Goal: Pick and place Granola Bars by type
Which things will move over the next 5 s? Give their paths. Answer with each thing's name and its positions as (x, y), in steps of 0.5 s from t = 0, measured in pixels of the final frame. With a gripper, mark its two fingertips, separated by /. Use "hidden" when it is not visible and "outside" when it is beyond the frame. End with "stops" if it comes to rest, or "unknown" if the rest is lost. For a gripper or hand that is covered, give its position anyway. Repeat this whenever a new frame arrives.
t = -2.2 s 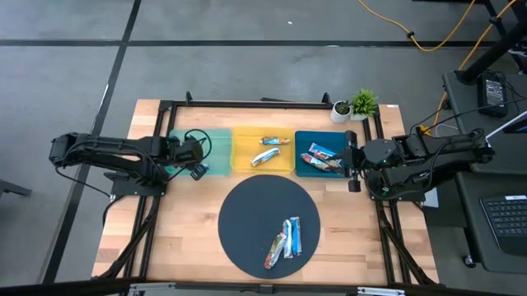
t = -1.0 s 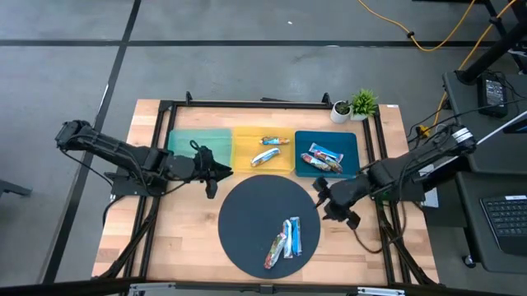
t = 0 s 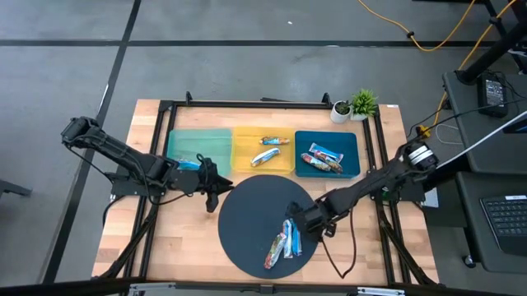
blue granola bar: (296, 236) (297, 237) (293, 215) (288, 187) (287, 179) (286, 178) (278, 182) (271, 180) (271, 174) stops
robot's left gripper: (233, 184)/(234, 188) (234, 185)/(234, 188) (234, 185)/(235, 188) (234, 184)/(235, 187) (238, 183)/(239, 187) (241, 179)/(240, 183) (260, 174)/(259, 185) (270, 169)/(269, 188) (274, 168)/(273, 187) (273, 169)/(274, 171) (273, 171)/(273, 172)
robot's right gripper: (306, 228)/(295, 223) (299, 227)/(293, 225) (297, 216)/(296, 216) (294, 186)/(294, 185) (296, 174)/(296, 173) (294, 172)/(294, 172) (279, 179)/(279, 179) (272, 178)/(271, 177) (270, 171)/(270, 171) (269, 172)/(269, 171) (271, 176)/(268, 170)

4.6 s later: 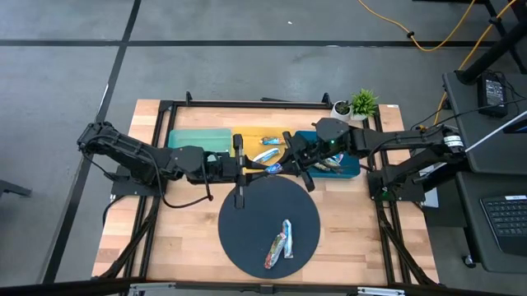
blue granola bar: (273, 169) (273, 173) (265, 179) (245, 163) (208, 154) (199, 158) (199, 153) (207, 148) (215, 151) stops
robot's left gripper: (273, 170)/(274, 171) (273, 173)/(273, 174) (265, 181)/(265, 181) (251, 167)/(251, 168) (220, 138)/(221, 138) (205, 151)/(205, 151) (211, 144)/(211, 144) (207, 141)/(209, 142) (216, 145)/(220, 146) (247, 164)/(250, 166) (245, 189)/(246, 193)
robot's right gripper: (269, 172)/(269, 171) (272, 177)/(269, 169) (297, 160)/(297, 148) (316, 154)/(315, 143) (318, 155)/(316, 144) (315, 148)/(314, 136) (315, 147)/(314, 135) (316, 148)/(315, 136) (318, 151)/(317, 140) (333, 177)/(327, 166) (326, 192)/(318, 184)

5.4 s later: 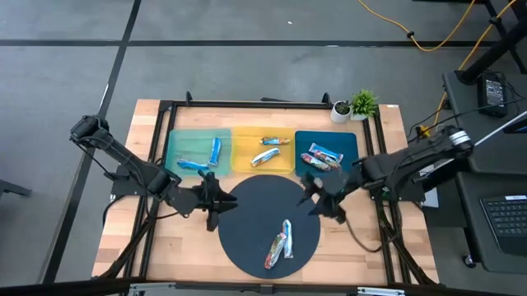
white and blue granola bar: (287, 238) (287, 238) (287, 239) (287, 239) (285, 230) (278, 200) (277, 177) (273, 145) (272, 119) (255, 136) (253, 143)
robot's right gripper: (308, 215)/(298, 205) (294, 227)/(281, 218) (299, 230)/(285, 224) (295, 229)/(285, 226) (290, 223)/(289, 222) (285, 193)/(285, 192) (289, 180)/(289, 180) (283, 142)/(283, 142) (286, 118)/(286, 118) (268, 136)/(268, 135) (265, 140)/(265, 140)

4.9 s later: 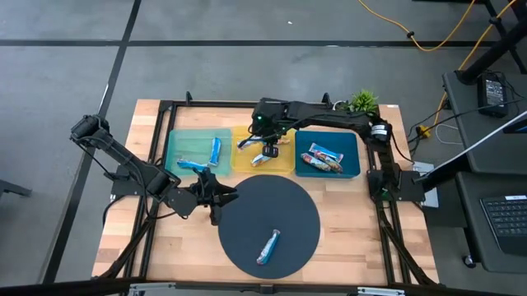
white and blue granola bar: (252, 142) (259, 145) (264, 149) stops
red and blue granola bar: (268, 247) (268, 247) (268, 247) (268, 247) (268, 247) (268, 247) (270, 247) (271, 245) (272, 246) (276, 244) (282, 224)
robot's left gripper: (237, 191)/(238, 196) (237, 191)/(238, 196) (237, 191)/(238, 196) (236, 199)/(237, 204) (233, 232)/(231, 238) (245, 242)/(241, 252) (268, 246)/(269, 255) (268, 245)/(272, 254) (265, 242)/(268, 247) (273, 251)/(273, 251) (284, 210)/(284, 210)
robot's right gripper: (263, 140)/(263, 139) (271, 144)/(271, 143) (271, 147)/(273, 141) (275, 147)/(278, 139) (279, 181)/(281, 173) (297, 204)/(299, 195) (316, 208)/(316, 199) (348, 209)/(344, 199) (353, 203)/(349, 193) (351, 195)/(348, 185) (328, 201)/(327, 191)

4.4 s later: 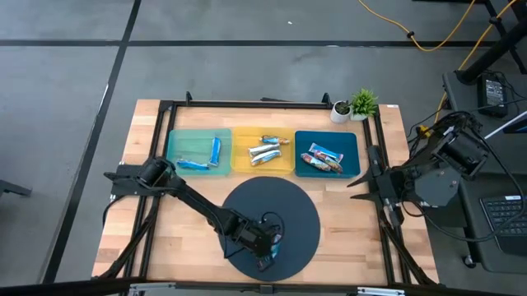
red and blue granola bar: (274, 248) (281, 228) (287, 207) (286, 200) (286, 196) (287, 196) (310, 189) (334, 161) (341, 148) (341, 141) (342, 138)
robot's left gripper: (270, 251)/(270, 251) (283, 214)/(283, 214) (286, 206)/(286, 206) (286, 199)/(286, 199) (287, 195)/(287, 195) (287, 196)/(287, 198) (273, 194)/(273, 203) (272, 201)/(273, 210) (272, 208)/(271, 217) (266, 207)/(265, 215) (264, 186)/(265, 194)
robot's right gripper: (351, 198)/(348, 188) (334, 193)/(334, 183) (312, 198)/(309, 184) (297, 194)/(292, 177) (287, 190)/(283, 179) (285, 185)/(284, 182) (302, 181)/(301, 178) (329, 151)/(330, 149) (340, 126)/(342, 124) (340, 123)/(342, 122) (333, 129)/(335, 127)

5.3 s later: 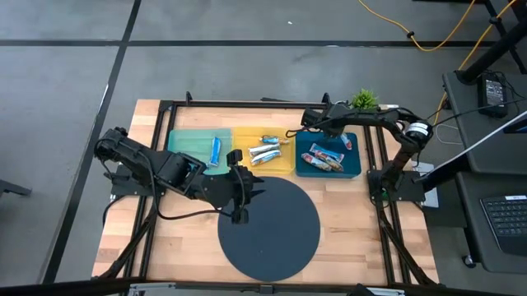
red and blue granola bar: (344, 140) (341, 146) (337, 147) (330, 151) (326, 152) stops
robot's left gripper: (264, 183)/(265, 190) (264, 182)/(265, 190) (264, 184)/(265, 191) (263, 187)/(264, 194) (263, 187)/(264, 194) (262, 184)/(262, 191) (222, 140)/(222, 140) (206, 147)/(206, 147) (196, 145)/(196, 145) (209, 157)/(209, 157) (211, 168)/(211, 169)
robot's right gripper: (336, 131)/(337, 129) (333, 137)/(334, 135) (331, 134)/(332, 131) (328, 138)/(330, 135) (325, 135)/(329, 125) (316, 131)/(325, 122) (344, 124)/(345, 123) (348, 139)/(348, 138) (351, 144)/(351, 144) stops

